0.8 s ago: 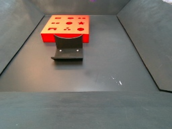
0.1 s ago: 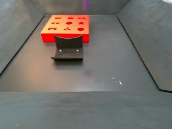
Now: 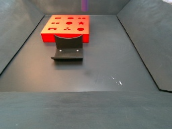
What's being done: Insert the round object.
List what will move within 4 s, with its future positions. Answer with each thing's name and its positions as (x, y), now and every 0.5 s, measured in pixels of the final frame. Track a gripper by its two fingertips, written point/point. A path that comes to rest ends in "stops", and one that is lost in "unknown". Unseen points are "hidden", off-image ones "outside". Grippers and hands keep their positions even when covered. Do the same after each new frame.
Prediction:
purple cylinder peg: (85, 5) (78, 5) (71, 7) (67, 10) (68, 11) (70, 11) (69, 12) (70, 12) (70, 13)
robot gripper: outside outside outside outside outside outside (64, 1)/(72, 1) (65, 3)/(73, 3) (65, 7)/(74, 7)

